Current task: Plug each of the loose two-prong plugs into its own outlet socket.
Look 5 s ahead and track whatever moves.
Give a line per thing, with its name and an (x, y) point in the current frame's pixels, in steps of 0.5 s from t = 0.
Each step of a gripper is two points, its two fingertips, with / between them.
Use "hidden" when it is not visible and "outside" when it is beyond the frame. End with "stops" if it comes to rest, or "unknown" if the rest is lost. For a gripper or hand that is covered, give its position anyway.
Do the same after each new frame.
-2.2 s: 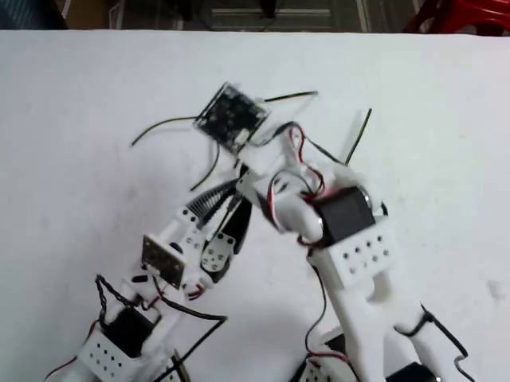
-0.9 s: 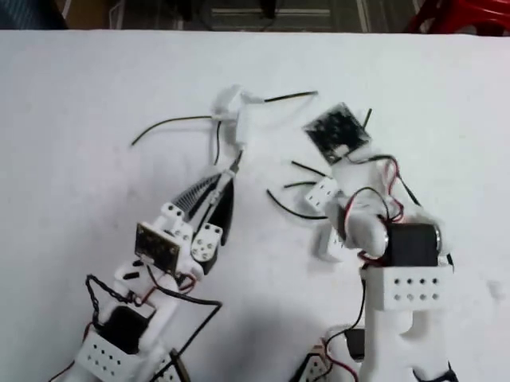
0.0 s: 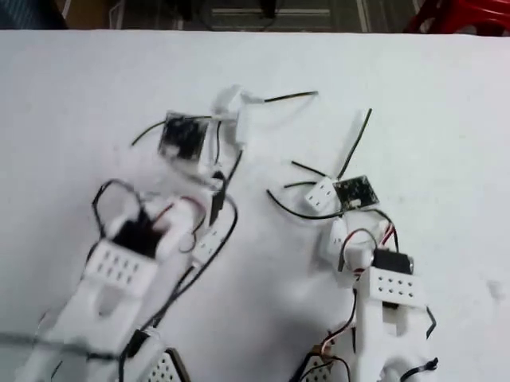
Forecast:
white two-prong plug with cord: (210, 175) (202, 181) (182, 181) hidden hidden hidden hidden hidden hidden hidden (212, 248)
white outlet socket with cord: (210, 247) (210, 247) (210, 247) (210, 247) (210, 247) (210, 247) (209, 248) (208, 250) (206, 249) (200, 251) (202, 256)
left gripper: (205, 172)/(219, 174) (196, 178)/(212, 180) (175, 178)/(192, 174) (167, 194)/(182, 196) (176, 215)/(191, 220) (185, 227)/(200, 233) (189, 233)/(204, 239) (198, 237)/(212, 244) (200, 234)/(225, 238) (202, 226)/(266, 217) (184, 195)/(255, 199)
right gripper: (351, 248)/(373, 247) (351, 251)/(373, 251) (354, 251)/(376, 251) (358, 253)/(381, 253) stops

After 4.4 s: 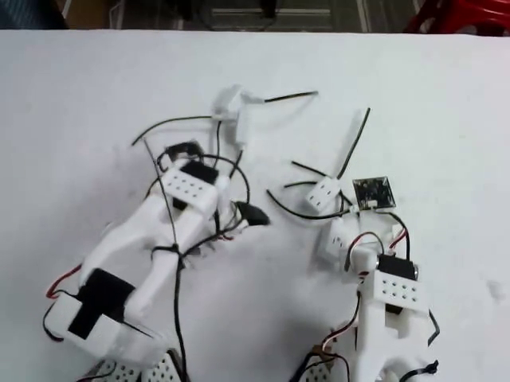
white two-prong plug with cord: hidden hidden (212, 249) (212, 250) (213, 249) (213, 248) (213, 248) (213, 244) (211, 230) (206, 212) (183, 152)
white outlet socket with cord: (200, 250) (202, 255) (203, 258) (203, 258) (203, 258) (203, 258) (203, 258) (202, 255) (199, 242) (194, 226) hidden
left gripper: (206, 232)/(269, 221) (188, 201)/(258, 202) (166, 203)/(241, 217) (137, 253)/(217, 281) (136, 272)/(197, 317) (152, 270)/(199, 321) (172, 257)/(213, 309) (187, 248)/(221, 299) (188, 236)/(208, 264) (184, 220)/(199, 238) (166, 163)/(182, 180)

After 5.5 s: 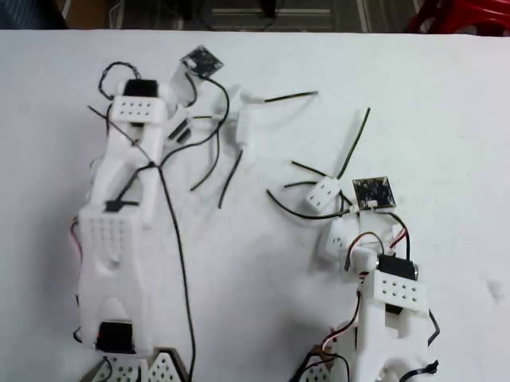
white outlet socket with cord: (323, 194) (323, 194) (323, 194) (323, 194) (323, 194) hidden hidden (321, 196) (307, 190) (283, 180) hidden
left gripper: (165, 125)/(181, 142) (165, 125)/(182, 142) (139, 114)/(161, 125) (86, 143)/(121, 157) (100, 224)/(135, 239) (120, 251)/(155, 270) (124, 250)/(157, 268) (127, 249)/(159, 266) (129, 248)/(160, 266) (129, 248)/(160, 266) (128, 247)/(161, 259)
right gripper: (360, 253)/(382, 254) (360, 253)/(382, 254) (360, 253)/(382, 254) (360, 253)/(382, 254) (368, 237)/(392, 237) (333, 199)/(371, 199) (324, 194)/(357, 201) (315, 190)/(343, 203) (296, 181)/(323, 194) (273, 169)/(298, 178) (233, 195)/(259, 204)

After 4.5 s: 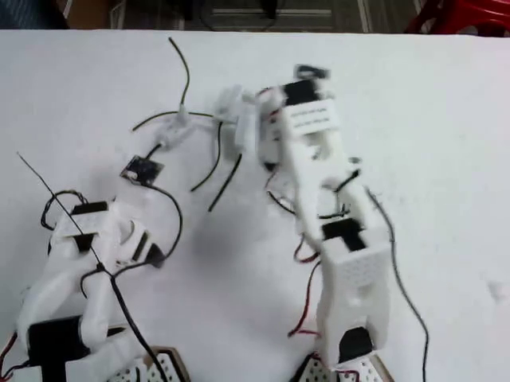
white outlet socket with cord: (283, 180) hidden hidden (207, 229) stops
white two-prong plug with cord: hidden hidden (365, 205) (365, 205) (365, 205) (365, 205) (366, 223) (363, 237) (353, 244) (343, 251) hidden
white two-prong plug with cord: hidden hidden (375, 233) (375, 233) hidden hidden hidden (366, 257) (367, 260) (368, 262) (371, 265)
left gripper: (129, 248)/(160, 266) (128, 247)/(161, 259) (127, 245)/(161, 252) stops
right gripper: (273, 169)/(298, 178) (233, 195)/(259, 204) (194, 220)/(221, 229) (194, 187)/(233, 193) (325, 145)/(370, 145) (356, 199)/(391, 174) (364, 226)/(388, 205) (368, 240)/(388, 220) (367, 235)/(390, 213) (366, 229)/(393, 206) (343, 228)/(371, 203)

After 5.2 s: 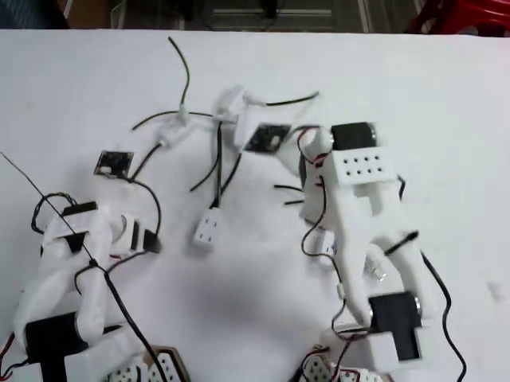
white outlet socket with cord: (328, 248) (329, 251) (324, 251) (305, 248) hidden (304, 253) stops
white two-prong plug with cord: hidden (341, 255) (337, 261) (321, 283) stops
white two-prong plug with cord: (372, 267) hidden hidden (328, 247) (231, 311) (230, 311) (231, 310) (231, 310) (231, 310) hidden hidden
left gripper: (127, 243)/(159, 249) (126, 240)/(158, 247) (126, 240)/(158, 246) (123, 240)/(155, 244) (100, 237)/(131, 232) (96, 236)/(128, 231) (149, 240)/(178, 250) (193, 260)/(217, 276) (219, 287)/(239, 300) (216, 275)/(231, 284) (134, 213)/(150, 220)
right gripper: (328, 229)/(356, 202) (349, 245)/(372, 223) (345, 237)/(358, 223) (306, 228)/(322, 212) (213, 258)/(233, 231) (273, 237)/(296, 211) (350, 240)/(378, 220) (370, 262)/(400, 247) (375, 268)/(407, 257) (378, 271)/(410, 261) (378, 271)/(410, 261)

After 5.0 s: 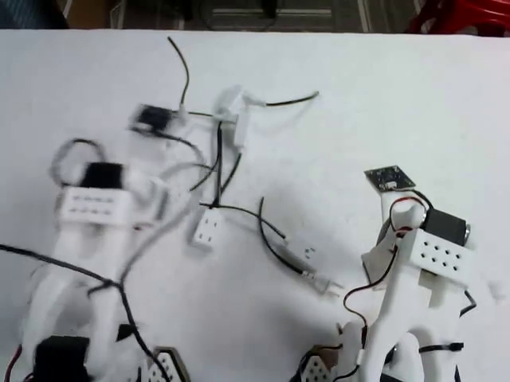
white two-prong plug with cord: hidden hidden (64, 229) (69, 226) (73, 224) hidden hidden (209, 158) (238, 169) (248, 175) (230, 173)
left gripper: (134, 213)/(150, 220) (72, 213)/(88, 216) (56, 227)/(96, 234) (59, 228)/(94, 237) (64, 226)/(85, 234) (71, 206)/(88, 212) (103, 174)/(120, 177) (171, 155)/(189, 155) (234, 163)/(252, 161) (242, 169)/(259, 166) (223, 167)/(237, 161)
right gripper: (378, 271)/(410, 261) (373, 278)/(405, 268) (373, 278)/(405, 268) (373, 278)/(405, 268) (373, 278)/(405, 268) (373, 278)/(405, 268) (373, 278)/(405, 268) (373, 278)/(405, 268) (374, 275)/(406, 266) (354, 264)/(385, 252) (319, 249)/(348, 231)

